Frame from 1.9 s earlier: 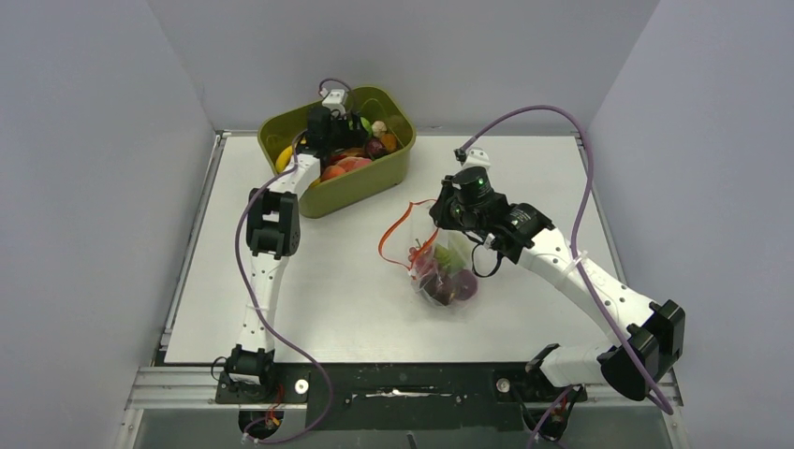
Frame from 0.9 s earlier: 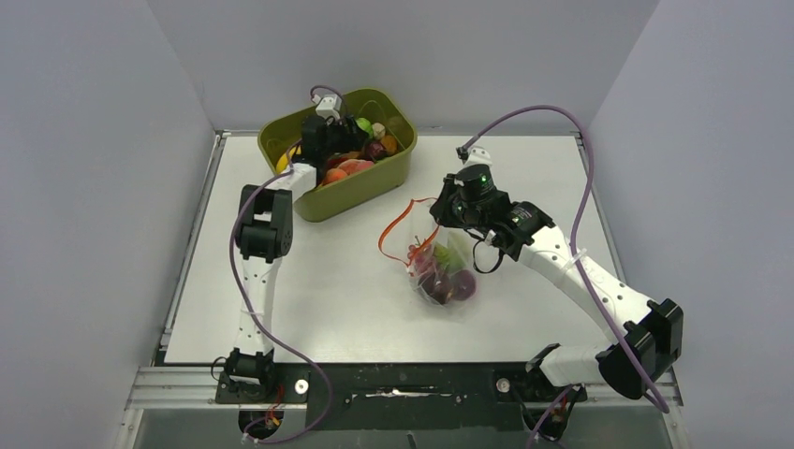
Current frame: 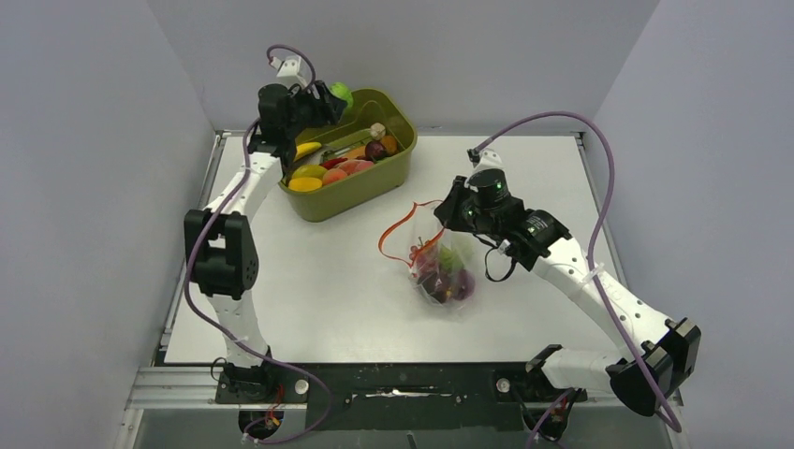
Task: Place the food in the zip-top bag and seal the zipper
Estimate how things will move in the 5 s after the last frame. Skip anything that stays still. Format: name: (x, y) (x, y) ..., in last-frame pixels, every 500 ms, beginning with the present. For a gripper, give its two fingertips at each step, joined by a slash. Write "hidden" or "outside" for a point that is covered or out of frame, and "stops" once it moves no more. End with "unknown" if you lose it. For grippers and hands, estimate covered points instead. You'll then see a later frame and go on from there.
clear zip-top bag with orange zipper: (432, 256) (431, 258) (430, 260) (429, 261) (425, 260) (422, 259) (419, 258) stops
bumpy green round fruit: (340, 96) (343, 135) (345, 174) (351, 207) (366, 220) (380, 233) (393, 245) (397, 258) (401, 270) stops
robot's left gripper: (325, 103)/(344, 102) (320, 138)/(339, 137) (327, 178)/(342, 180) (338, 209)/(349, 211) (355, 227)/(367, 230) (368, 237)/(383, 239) (376, 245)/(394, 245) (376, 244)/(401, 245) (355, 235)/(382, 238) (359, 259)/(378, 259) (370, 238)/(372, 238)
robot's right gripper: (437, 211)/(439, 211) (435, 218)/(437, 218) (432, 221)/(434, 221) (430, 220)/(432, 221) (427, 212)/(428, 213) (422, 221)/(424, 222) (417, 220)/(419, 221) stops

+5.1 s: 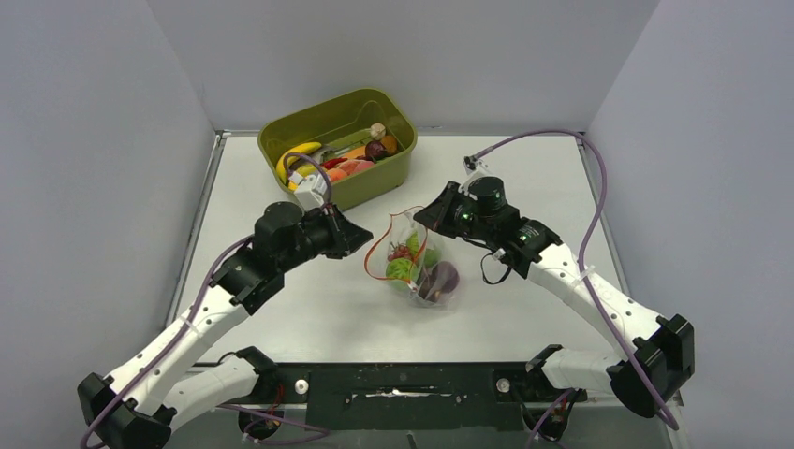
clear zip-top bag with orange zipper: (414, 258) (414, 259) (413, 258) (405, 251) (402, 250) (407, 254) (410, 252) (408, 252) (404, 252) stops
bumpy green round fruit: (401, 272) (400, 272) (400, 272) (404, 262) (409, 261) (415, 264) stops
robot's left gripper: (370, 233)/(371, 233) (377, 225)/(380, 225) (357, 246)/(376, 245) (373, 256)/(375, 256) (394, 225)/(395, 225) (391, 233)/(396, 233) (349, 199)/(378, 203) (294, 160)/(328, 161) (283, 146)/(315, 151) (286, 150)/(313, 161) (281, 148)/(307, 159)
robot's right gripper: (416, 216)/(418, 217) (417, 227)/(419, 228) (422, 225)/(424, 225) (423, 225)/(425, 225) (431, 212)/(433, 212) (431, 217)/(433, 217) (437, 214)/(439, 214) (430, 219)/(432, 219) (418, 219)/(420, 219) (408, 215)/(410, 215) (408, 214)/(410, 214)

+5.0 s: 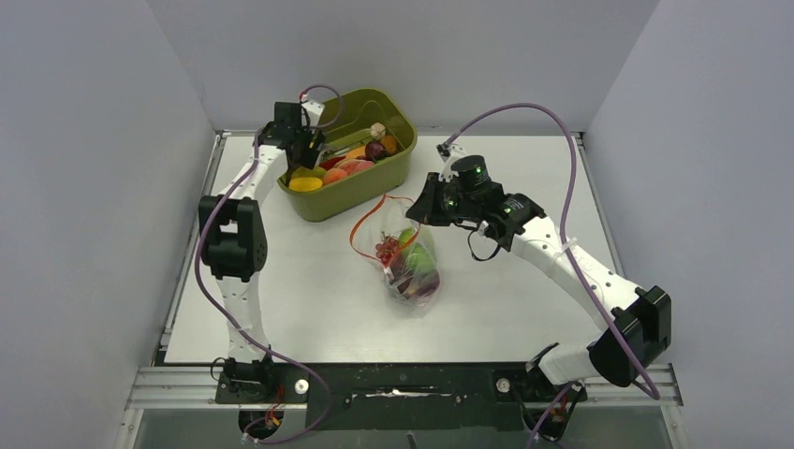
red chili pepper: (333, 162) (333, 162) (333, 162) (331, 162) (329, 162) (329, 162) (328, 161) (328, 159) (328, 156) (325, 148) (320, 142)
robot's left gripper: (281, 148)/(307, 159) (284, 146)/(308, 158) (295, 141)/(317, 154) (308, 143)/(325, 154) (328, 146)/(333, 150) (320, 136)/(334, 143) (330, 145)/(345, 157) (341, 149)/(343, 150) (344, 137)/(346, 138) (342, 120)/(344, 121) (330, 102)/(333, 103)

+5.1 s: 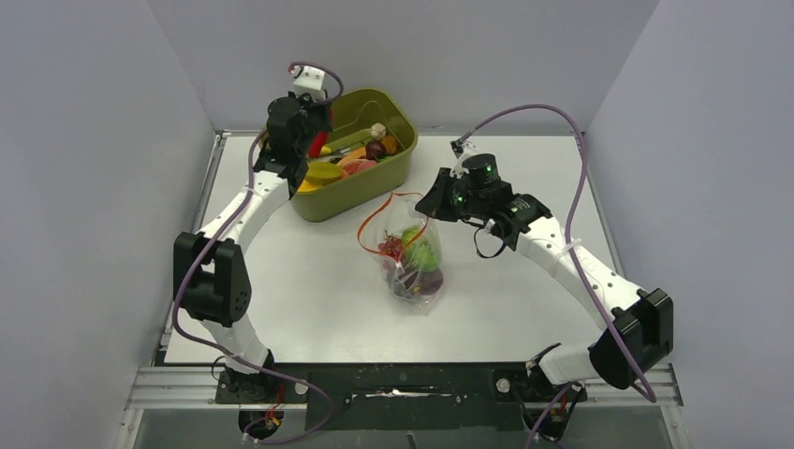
red chili pepper: (319, 140) (316, 136) (322, 140) (344, 181) (364, 215) (378, 236) (384, 245) (387, 252) (390, 255) (390, 250) (390, 247)
robot's left gripper: (326, 97)/(329, 98) (312, 97)/(315, 97) (303, 95)/(306, 95) (319, 143)/(321, 143) (349, 174)/(350, 174) (362, 197)/(364, 197) (373, 208)/(375, 208) (377, 215)/(378, 216) (375, 223)/(387, 229) (359, 215)/(376, 222) (352, 247)/(365, 250)
robot's right gripper: (418, 207)/(420, 207) (413, 211)/(416, 212) (410, 213)/(412, 213) (403, 214)/(405, 214) stops

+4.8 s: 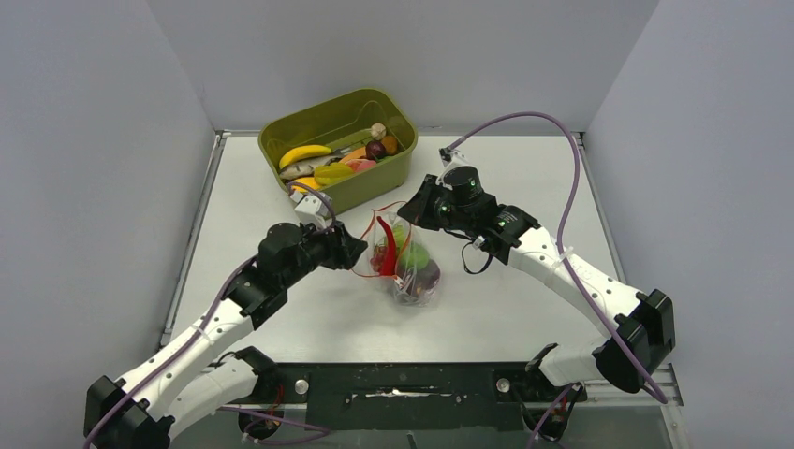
bumpy green round fruit: (416, 257) (412, 257) (400, 258) (408, 259) (409, 260) (415, 261) (421, 262) (423, 262) (423, 262) (424, 262) (431, 263)
red chili pepper: (390, 247) (390, 246) (390, 242) (394, 248) (396, 249) (400, 249) (405, 249) (407, 249) (407, 249) (408, 250) (413, 252)
yellow star fruit: (333, 174) (333, 174) (333, 174) (333, 174) (333, 174) (333, 174) (333, 174) (333, 174) (334, 172) (337, 165) (329, 149)
robot's left gripper: (348, 238)/(366, 242) (365, 243)/(367, 244) (371, 231)/(375, 232) (340, 202)/(363, 209) (295, 172)/(323, 179) (295, 147)/(318, 159) (306, 158)/(324, 167) (315, 164)/(329, 171) (325, 170)/(334, 175) (328, 168)/(336, 171) (318, 152)/(329, 156)
robot's right gripper: (399, 212)/(401, 213) (401, 214)/(404, 214) (408, 215)/(410, 215) (411, 216)/(413, 217) (413, 219)/(416, 220) (416, 220)/(418, 220) (417, 218)/(420, 218) (419, 217)/(422, 218) stops

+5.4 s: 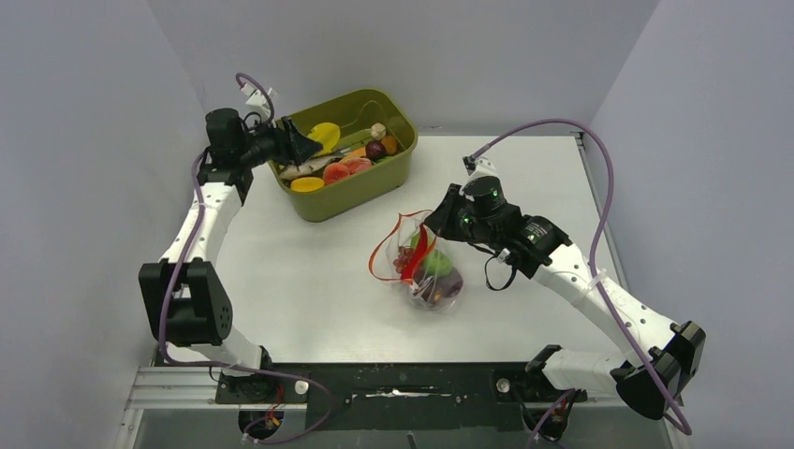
clear zip-top bag with orange zipper: (418, 260) (410, 259) (408, 258) (408, 256) (408, 255) (408, 253) (410, 244) (421, 241) (419, 242) (419, 243) (422, 252)
bumpy green round fruit: (437, 264) (429, 262) (425, 260) (423, 259) (422, 257) (421, 255) (424, 245) (437, 244) (437, 245) (439, 248) (441, 262)
red chili pepper: (417, 254) (410, 251) (406, 249) (404, 246) (403, 243) (402, 241) (405, 230) (415, 230) (418, 229) (420, 229) (421, 239)
yellow star fruit: (323, 138) (353, 174) (374, 223) (385, 244) (387, 252) (389, 261) (397, 256) (403, 251) (404, 249) (406, 249) (410, 261)
robot's left gripper: (307, 142)/(321, 145) (336, 174)/(350, 182) (361, 230)/(371, 241) (372, 240)/(382, 251) (376, 244)/(391, 258) (374, 235)/(392, 252) (384, 230)/(400, 246) (403, 263)/(421, 277) (394, 250)/(410, 256) (404, 250)/(408, 251) (407, 273)/(409, 276)
robot's right gripper: (426, 221)/(428, 222) (420, 219)/(423, 219) (414, 216)/(416, 216) (410, 215)/(413, 215) (408, 214)/(411, 214) (408, 213)/(410, 214) (415, 202)/(417, 203) (428, 192)/(430, 193) (432, 197)/(434, 198) (434, 199)/(436, 201) (438, 212)/(458, 216)

